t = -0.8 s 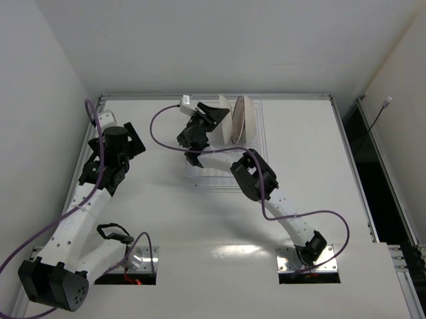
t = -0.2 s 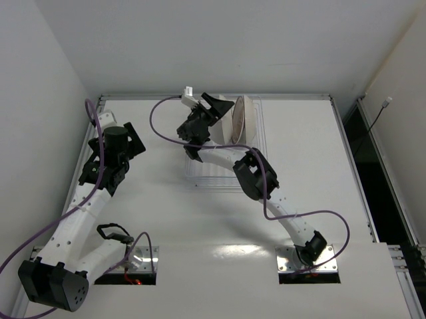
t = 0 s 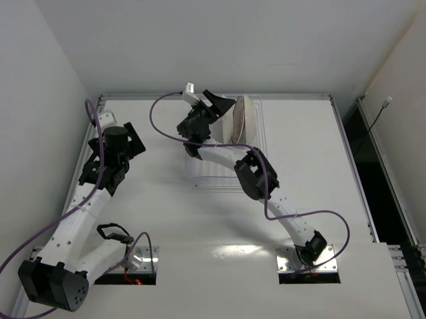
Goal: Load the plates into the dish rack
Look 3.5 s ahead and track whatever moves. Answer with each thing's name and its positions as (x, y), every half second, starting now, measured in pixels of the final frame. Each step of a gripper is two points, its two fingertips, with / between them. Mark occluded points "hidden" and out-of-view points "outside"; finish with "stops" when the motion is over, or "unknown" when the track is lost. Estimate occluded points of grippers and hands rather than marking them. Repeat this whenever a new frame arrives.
right gripper: (236, 100)/(226, 111) (236, 100)/(226, 110) (235, 100)/(225, 110) (231, 100)/(222, 111) (226, 97)/(216, 110) (261, 77)/(250, 95) (292, 76)/(281, 94) (305, 82)/(293, 98)

